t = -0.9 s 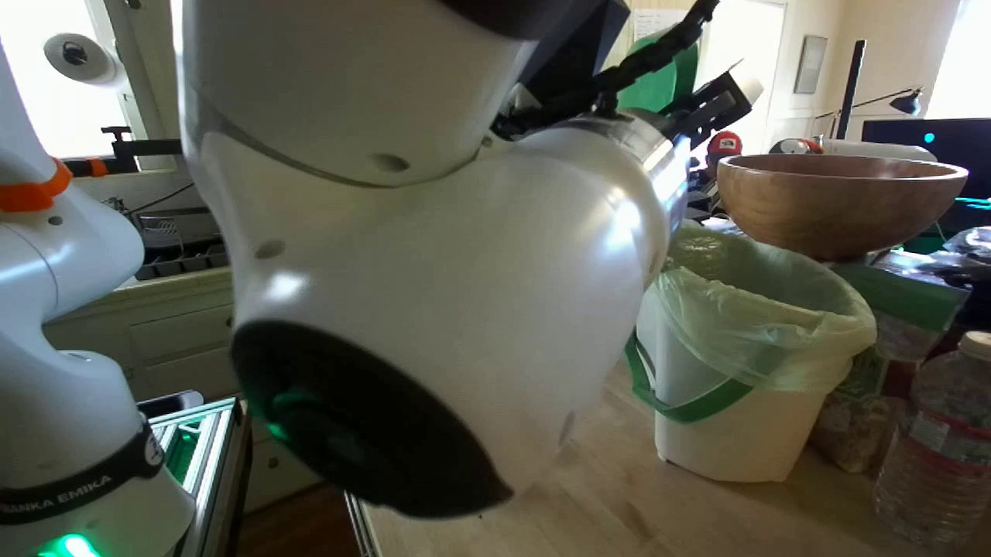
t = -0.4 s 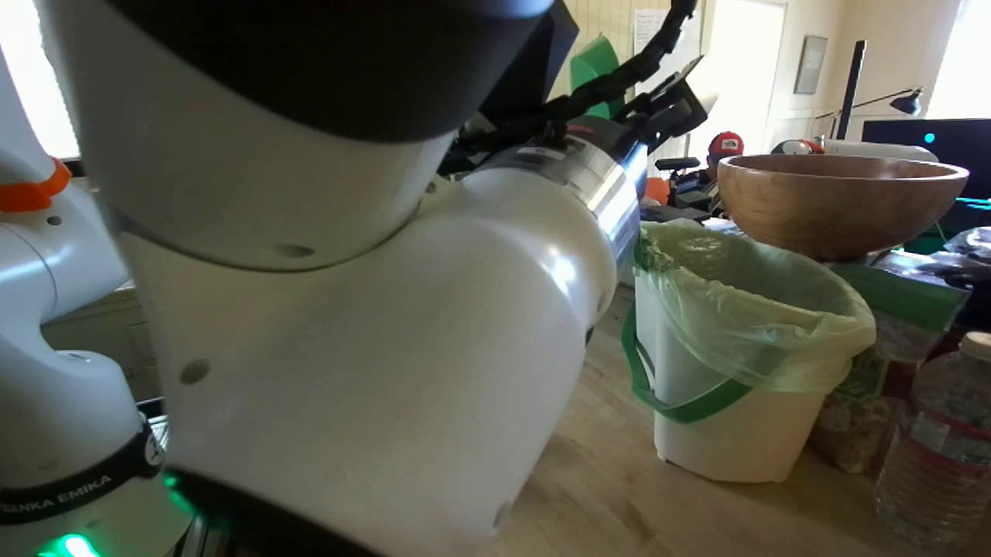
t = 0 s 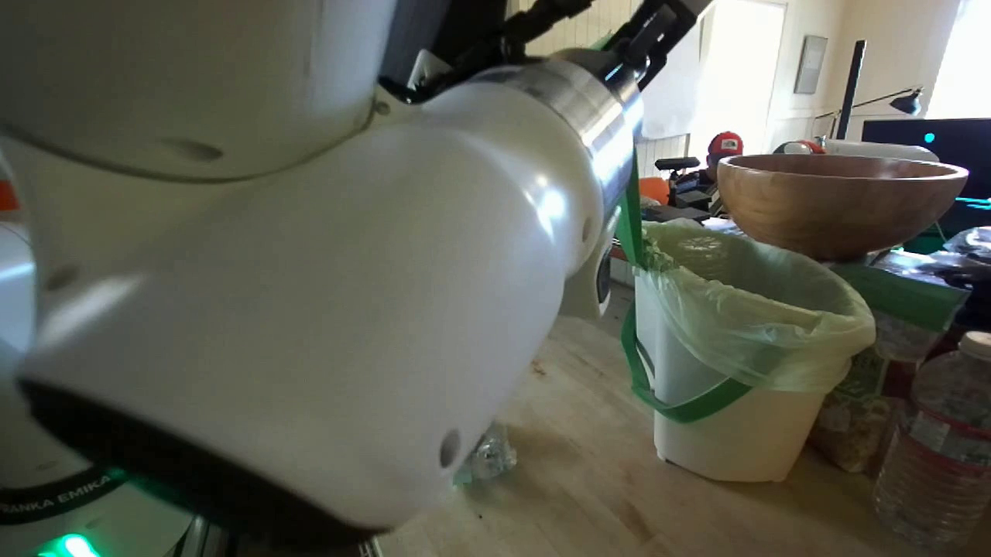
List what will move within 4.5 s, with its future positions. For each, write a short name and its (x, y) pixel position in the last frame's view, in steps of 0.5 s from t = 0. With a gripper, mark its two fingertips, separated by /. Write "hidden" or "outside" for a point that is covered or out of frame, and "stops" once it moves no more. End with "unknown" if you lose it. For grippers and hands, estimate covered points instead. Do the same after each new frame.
green bin lid: (618, 149) (642, 150) (658, 142) (668, 138) (675, 136) (681, 135) (687, 133) (705, 152) (759, 204) (754, 258)
gripper: (585, 118)/(663, 28) (599, 119)/(652, 21) (615, 135)/(641, 42) (627, 121)/(627, 29) (643, 122)/(636, 70) (644, 109)/(642, 104) (649, 98)/(647, 95) (672, 93)/(670, 90) (692, 104)/(690, 101) (705, 122)/(692, 104)

